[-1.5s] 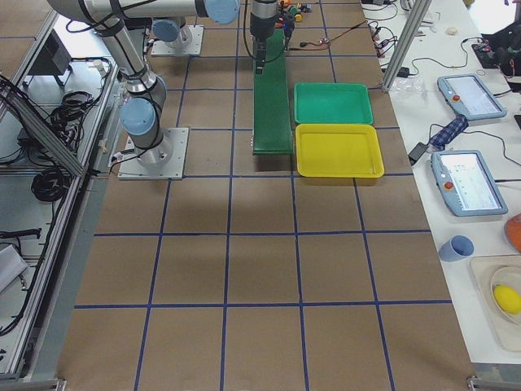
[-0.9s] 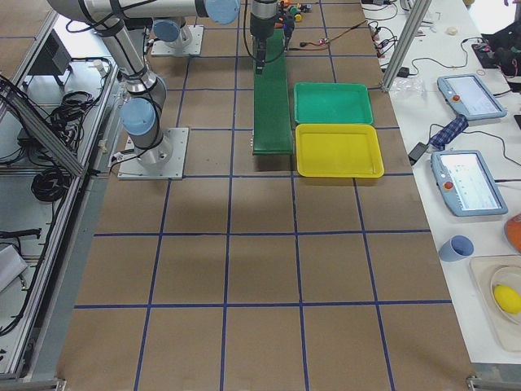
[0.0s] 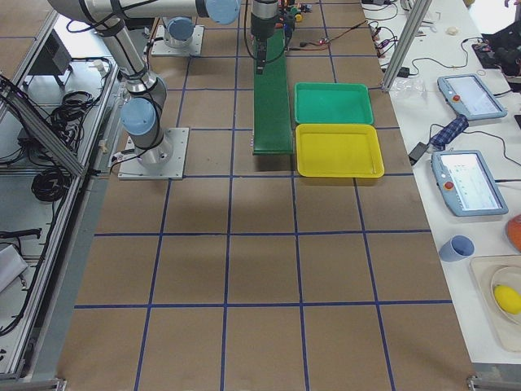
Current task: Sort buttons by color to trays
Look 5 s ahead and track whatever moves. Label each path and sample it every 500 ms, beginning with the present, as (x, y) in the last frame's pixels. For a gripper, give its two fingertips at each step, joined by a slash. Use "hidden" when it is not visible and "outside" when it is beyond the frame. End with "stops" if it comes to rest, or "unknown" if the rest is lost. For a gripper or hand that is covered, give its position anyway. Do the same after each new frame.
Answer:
robot's left gripper: (283, 4)/(288, 12) (281, 13)/(286, 22) (278, 20)/(284, 28) (278, 25)/(281, 29) (275, 18)/(280, 22) (271, 20)/(278, 23) (267, 31)/(275, 34) (265, 35)/(274, 38) (264, 39)/(272, 42) (263, 33)/(278, 38) (268, 16)/(283, 23)

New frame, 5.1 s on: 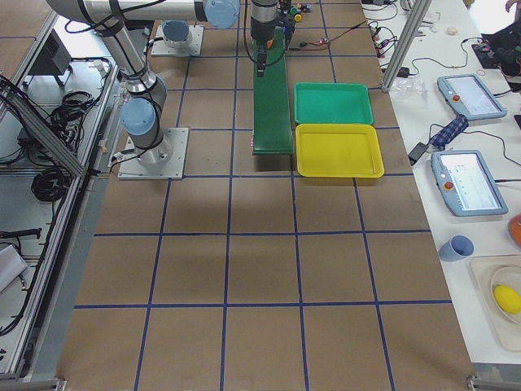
plain orange cylinder: (269, 40) (270, 42) (270, 43) (270, 45) (270, 47) (270, 49) (270, 52) (270, 55) (270, 57) (270, 60) (269, 62)
robot's left gripper: (269, 8)/(282, 16) outside outside outside outside outside/(293, 4) outside/(291, 5) (281, 3)/(290, 9) (279, 4)/(288, 9) (280, 4)/(285, 8) (277, 3)/(284, 5)

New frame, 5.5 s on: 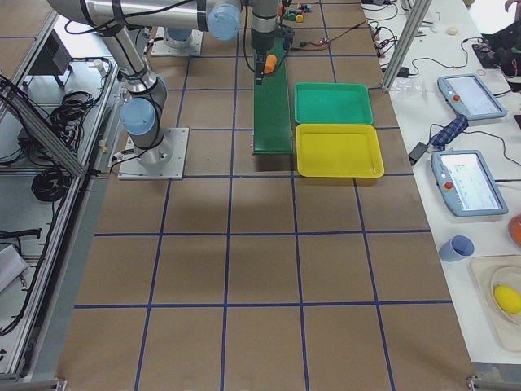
plain orange cylinder: (269, 64) (269, 67) (269, 70) (269, 73) (269, 74) (270, 77) (270, 80) (270, 83) (270, 85) (270, 88) (270, 90)
orange cylinder with white print: (279, 10) hidden hidden hidden hidden hidden hidden (270, 50) (270, 52) stops
robot's left gripper: (276, 15)/(284, 17) (270, 33)/(279, 35) (266, 36)/(278, 38) (269, 19)/(285, 23) (268, 4)/(277, 10) (274, 5)/(275, 13) (282, 8)/(278, 16) (283, 13)/(279, 19) (283, 11)/(281, 15) (283, 8)/(279, 11) (281, 20)/(274, 22)

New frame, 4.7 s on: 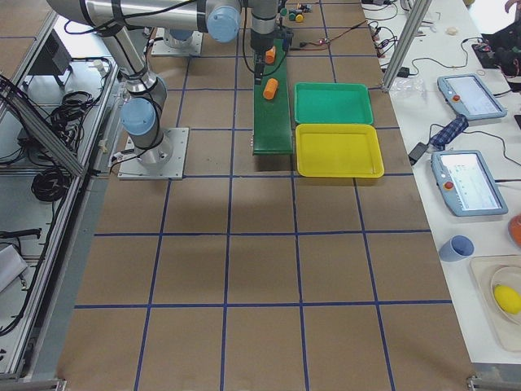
plain orange cylinder: (270, 89) (270, 92) (270, 95) (270, 97) (270, 100) (270, 103) (270, 105) (271, 109) (271, 111) (271, 114) (271, 117)
orange cylinder with white print: (270, 55) (270, 57) (269, 59) (269, 61) (270, 63) (270, 65) (270, 68) (270, 71) (270, 73) (270, 75) (270, 77)
green push button: (283, 11) hidden hidden hidden hidden hidden (269, 54) (269, 55) stops
robot's left gripper: (283, 14)/(277, 16) (279, 26)/(271, 28) (274, 34)/(266, 35) (284, 20)/(268, 24) outside outside outside/(304, 5) (303, 3)/(306, 10) (303, 6)/(305, 13) (304, 9)/(305, 13) (299, 2)/(301, 4)

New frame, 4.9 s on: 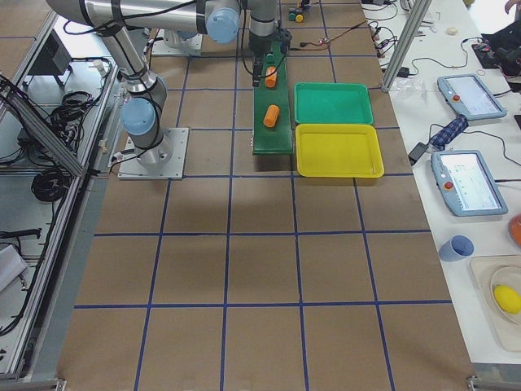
plain orange cylinder: (271, 116) (271, 120) (271, 123) (272, 126) (272, 130) (272, 134) (272, 137) (272, 140) (273, 144) (271, 150) (266, 163)
orange cylinder with white print: (270, 77) (271, 80) (271, 83) (271, 86) (271, 89) (271, 92) (271, 95) (271, 97) (272, 100) (272, 103) (272, 106)
green push button: (269, 59) (269, 61) (269, 63) (269, 65) (269, 67) (269, 69) (270, 72) (270, 74) (270, 76) (270, 78) (271, 81)
robot's left gripper: (302, 4)/(303, 7) (287, 1)/(291, 4) (273, 13)/(279, 16) (270, 28)/(277, 31) (268, 38)/(275, 41) (262, 33)/(276, 38) (274, 15)/(288, 22) outside/(295, 7) (299, 4)/(295, 13) (301, 10)/(293, 17) (302, 9)/(294, 16)
robot's right gripper: (257, 71)/(255, 87) (257, 71)/(255, 87) (259, 71)/(257, 86) (259, 71)/(257, 86) (259, 71)/(257, 87) (263, 67)/(252, 81) (267, 63)/(249, 74) (274, 63)/(253, 70) (276, 67)/(257, 73) (282, 70)/(263, 75) (281, 75)/(263, 80)

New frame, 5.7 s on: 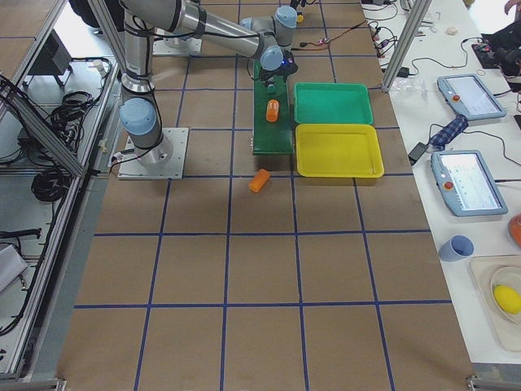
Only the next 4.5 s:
orange cylinder with white print: (272, 110) (272, 113) (273, 117) (273, 120) (273, 123) (273, 126) (273, 129) (273, 132) (274, 135) (274, 137)
green push button: (271, 85) (278, 84) (285, 83) (297, 88) (309, 97) (309, 103) stops
yellow push button: hidden hidden (266, 61) hidden hidden hidden hidden hidden (267, 74) (267, 76)
robot's left gripper: (303, 9)/(295, 15) (304, 11)/(296, 17) (304, 14)/(298, 20) (305, 14)/(300, 20) (306, 15)/(302, 19) (305, 10)/(299, 14) (287, 21)/(279, 24) (279, 33)/(272, 38) (277, 35)/(270, 40) (284, 26)/(274, 33)
robot's right gripper: (284, 84)/(266, 87) (279, 87)/(269, 89) (285, 85)/(277, 87) (306, 90)/(297, 92) (314, 96)/(306, 98) (315, 99)/(307, 102) (320, 95)/(301, 100) (317, 89)/(298, 95) (302, 80)/(282, 85) (290, 76)/(270, 78)

